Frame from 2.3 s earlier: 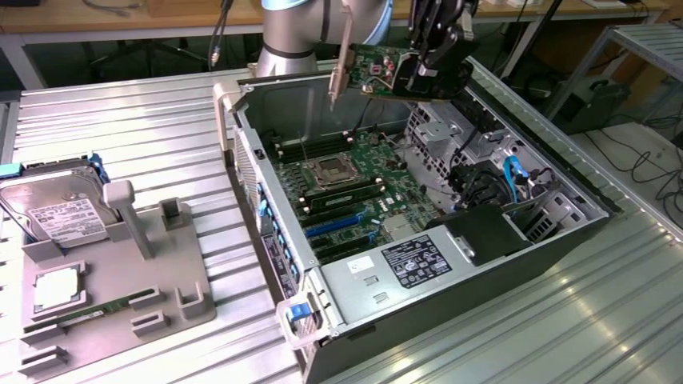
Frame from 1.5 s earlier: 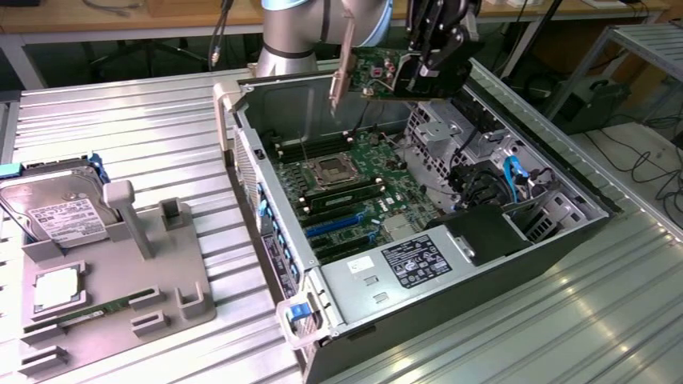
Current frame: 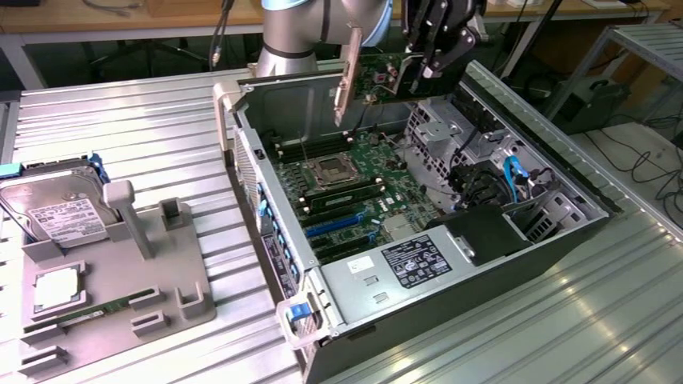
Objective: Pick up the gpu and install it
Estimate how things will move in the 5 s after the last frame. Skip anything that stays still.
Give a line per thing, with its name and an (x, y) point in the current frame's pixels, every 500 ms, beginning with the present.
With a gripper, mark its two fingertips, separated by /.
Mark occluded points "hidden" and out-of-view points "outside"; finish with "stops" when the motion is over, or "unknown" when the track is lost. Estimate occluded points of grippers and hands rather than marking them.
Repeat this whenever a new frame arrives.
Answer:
green graphics card with black fan: (399, 77) (398, 78) (396, 80) (395, 81) (393, 83) (393, 84) stops

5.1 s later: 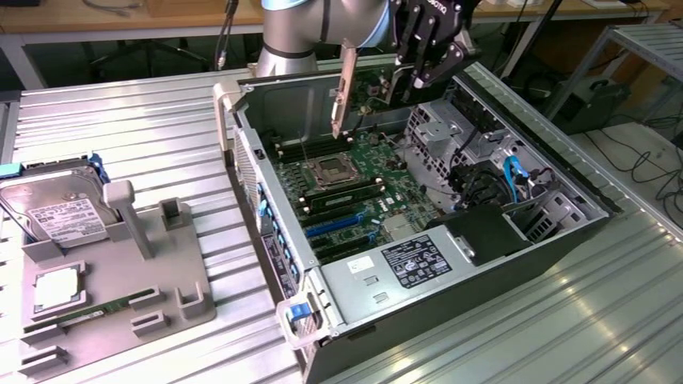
green graphics card with black fan: (391, 89) (390, 89) (389, 90) (387, 93) (380, 101) (370, 111) (365, 117) (362, 121) (359, 125) (358, 130) (357, 135)
gripper: (401, 92)/(409, 100) (401, 92)/(409, 101) (400, 94)/(408, 103) (399, 98)/(407, 106) (394, 103)/(401, 112) (382, 110)/(389, 119) (379, 118)/(386, 126) (377, 123)/(384, 132) (376, 129)/(381, 138) (374, 135)/(380, 144) (374, 138)/(379, 147)

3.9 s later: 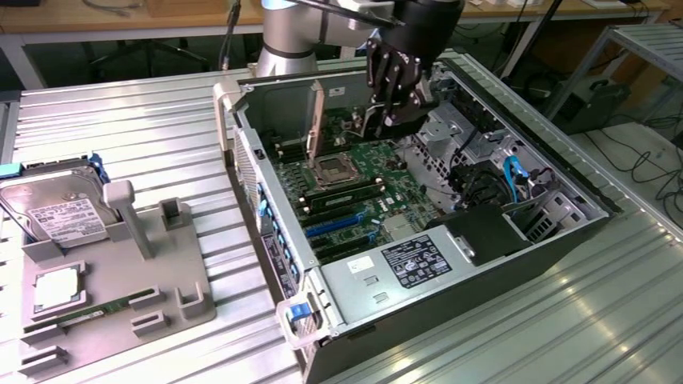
green graphics card with black fan: (360, 124) (359, 129) (357, 134) (356, 139) (355, 144) (353, 147) (350, 150) (348, 154) (346, 158) (343, 162) (341, 168)
gripper: (376, 128)/(382, 137) (374, 134)/(380, 143) (374, 138)/(379, 147) (373, 141)/(379, 150) (372, 144)/(378, 153) (369, 147)/(375, 156) (368, 150)/(374, 159) (366, 153)/(372, 162) (364, 157)/(370, 166) (361, 161)/(367, 170) (360, 169)/(365, 179)

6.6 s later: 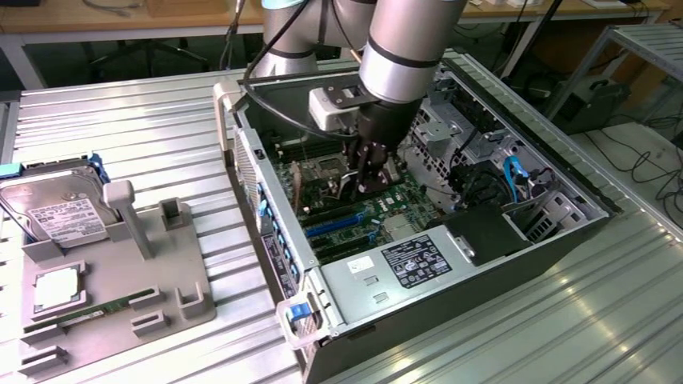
green graphics card with black fan: (335, 189) (334, 193) (334, 196) (334, 197) (333, 199) (330, 203) (328, 207) (326, 210) (324, 212) stops
gripper: (351, 188)/(356, 197) (351, 194)/(357, 204) (351, 196)/(356, 205) (350, 196)/(356, 206) (349, 198)/(354, 207) (346, 201)/(351, 211) (344, 203)/(349, 213) (342, 205)/(347, 215) (341, 208)/(346, 217) stops

